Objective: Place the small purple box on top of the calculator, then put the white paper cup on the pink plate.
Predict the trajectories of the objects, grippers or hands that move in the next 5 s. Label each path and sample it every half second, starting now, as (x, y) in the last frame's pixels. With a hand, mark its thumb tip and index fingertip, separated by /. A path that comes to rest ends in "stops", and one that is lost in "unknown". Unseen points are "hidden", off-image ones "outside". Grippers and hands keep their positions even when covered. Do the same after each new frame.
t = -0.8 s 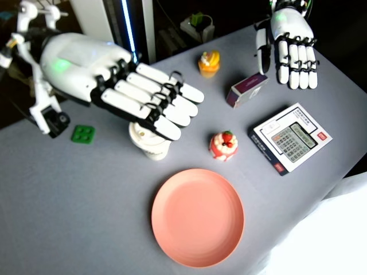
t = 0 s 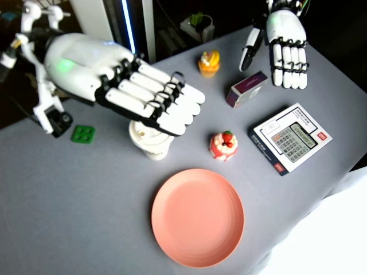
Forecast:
small purple box: (247, 91) (247, 91) (247, 87) (254, 83) (287, 96) (300, 113) (300, 122) (299, 126) stops
left robot hand: (165, 99)/(202, 99) (165, 99)/(202, 99) (165, 99)/(202, 100) (165, 100)/(202, 101) (165, 100)/(202, 101) (167, 101)/(204, 102) (166, 102)/(204, 103) (166, 101)/(203, 102) (164, 102)/(200, 100) (162, 109)/(194, 104) (160, 117)/(190, 120)
right robot hand: (242, 70)/(278, 84) (237, 76)/(264, 97) (238, 78)/(255, 102) (251, 77)/(261, 99) (280, 91)/(297, 112) (289, 110)/(309, 127) (284, 117)/(315, 140) (278, 110)/(333, 133) (277, 91)/(335, 103) (273, 77)/(327, 79) (271, 73)/(324, 72)

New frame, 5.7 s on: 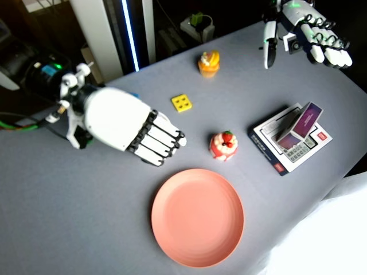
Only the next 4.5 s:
left robot hand: (157, 128)/(183, 143) (157, 130)/(185, 143) (177, 146)/(208, 158) (204, 170)/(231, 187) (210, 177)/(245, 211) (212, 168)/(254, 214) (213, 150)/(260, 201) (199, 123)/(247, 159) (175, 88)/(222, 97) (156, 61)/(202, 48)
right robot hand: (268, 68)/(319, 61) (267, 68)/(318, 62) (268, 68)/(318, 62) (269, 69)/(319, 64) (268, 68)/(319, 64) (267, 68)/(319, 63) (268, 68)/(318, 63) (269, 66)/(319, 60) (270, 62)/(320, 55) (271, 58)/(321, 50)

